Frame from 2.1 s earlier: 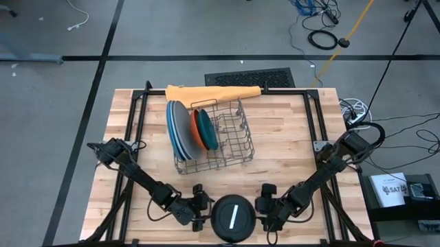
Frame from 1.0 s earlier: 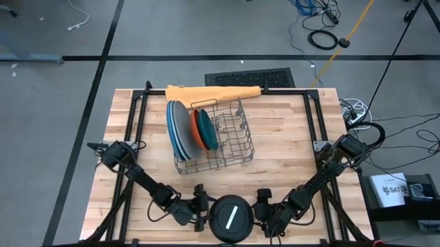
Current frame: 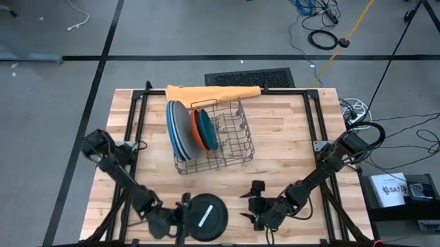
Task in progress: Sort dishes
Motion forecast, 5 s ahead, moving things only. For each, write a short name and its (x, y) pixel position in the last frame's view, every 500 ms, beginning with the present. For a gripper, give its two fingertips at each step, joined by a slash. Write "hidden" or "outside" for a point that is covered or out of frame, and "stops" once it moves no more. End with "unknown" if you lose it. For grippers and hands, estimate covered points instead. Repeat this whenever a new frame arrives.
robot's left gripper: (208, 214)/(206, 228) (192, 240)/outside (190, 243)/outside (195, 238)/outside (194, 237)/outside outside (192, 241)/outside (197, 236)/(197, 246) (199, 233)/(199, 243) (201, 231)/(201, 241) (198, 228)/(198, 237)
robot's right gripper: (240, 213)/(240, 198) (236, 202)/(238, 187) (231, 202)/(233, 188) (225, 203)/(227, 190) (224, 207)/(224, 193) (224, 211)/(224, 197) (223, 212)/(223, 198) (224, 214)/(223, 200) (223, 217)/(222, 203) stops

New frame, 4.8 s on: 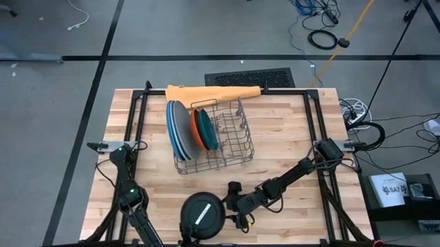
black plate with white stripe: (203, 215) (203, 219) (203, 222) (201, 225) stops
robot's left gripper: (200, 228)/(200, 238) (200, 231)/(200, 241) (203, 241)/outside (201, 245)/outside (200, 237)/outside outside outside outside outside outside outside
robot's right gripper: (224, 219)/(222, 204) (224, 219)/(223, 205) (224, 224)/(221, 210) (224, 225)/(221, 210) (223, 224)/(221, 209) (222, 226)/(220, 211) (219, 226)/(216, 211) (219, 221)/(218, 205) (219, 220)/(218, 204) stops

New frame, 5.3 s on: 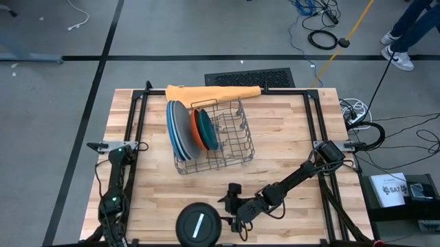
robot's right gripper: (218, 217)/(218, 202) (217, 217)/(218, 202) (217, 216)/(218, 201) (217, 216)/(218, 201) (218, 218)/(218, 203) (215, 208)/(217, 194) (214, 208)/(215, 194) (214, 209)/(214, 195) (211, 205)/(211, 190) stops

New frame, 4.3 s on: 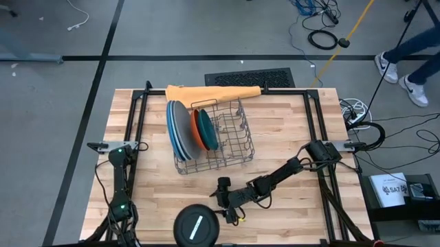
black plate with white stripe: (197, 228) (197, 228) (197, 228) (197, 228) (197, 228) (197, 228) (195, 229) (194, 231) (193, 232) (192, 234) (190, 237)
robot's right gripper: (212, 211)/(210, 197) (210, 208)/(209, 193) (210, 206)/(208, 191) (213, 214)/(209, 200) (209, 205)/(208, 198) (209, 202)/(209, 202) (204, 207)/(204, 207) (205, 211)/(205, 211) (206, 213)/(206, 213) (207, 215)/(207, 215) (203, 213)/(203, 213)

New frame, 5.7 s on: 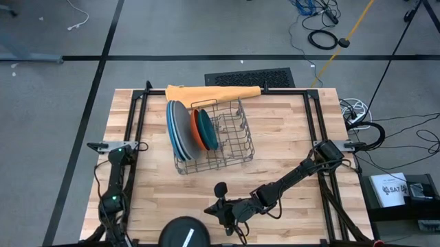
black plate with white stripe: (184, 241) (187, 215) (203, 181) (222, 154) (210, 156) (200, 157) (206, 157) (213, 157) (219, 140) (221, 123) (215, 126)
robot's left gripper: outside outside (219, 199)/(220, 200) (215, 165)/(215, 165) (191, 161)/(190, 161) (179, 171)/(178, 172) (182, 174)/(182, 175) (203, 153)/(199, 157) (179, 99)/(180, 121) (166, 97)/(168, 118) (172, 103)/(173, 123)
robot's right gripper: (204, 211)/(204, 211) (212, 190)/(212, 190) (237, 178)/(237, 178) (245, 173)/(245, 173) (244, 171)/(247, 165) (237, 179)/(239, 158) (234, 180)/(230, 164) (236, 178)/(236, 178) (233, 164)/(233, 164) (221, 134)/(222, 134) (216, 134)/(216, 133)

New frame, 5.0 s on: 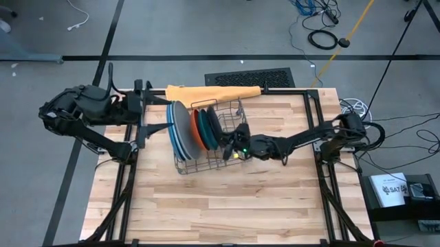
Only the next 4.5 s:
black plate with white stripe: (215, 126) (215, 125) (216, 124) (217, 123) (218, 123) (221, 123) (223, 123) (224, 124) (225, 125) (228, 130)
robot's right gripper: (216, 134)/(216, 133) (216, 131)/(216, 131) (215, 135)/(218, 132) (212, 136)/(217, 131) (218, 133)/(219, 133) (221, 136)/(222, 136) (225, 138)/(226, 138) (221, 143)/(225, 140) (217, 147)/(225, 139) (221, 154)/(229, 146)

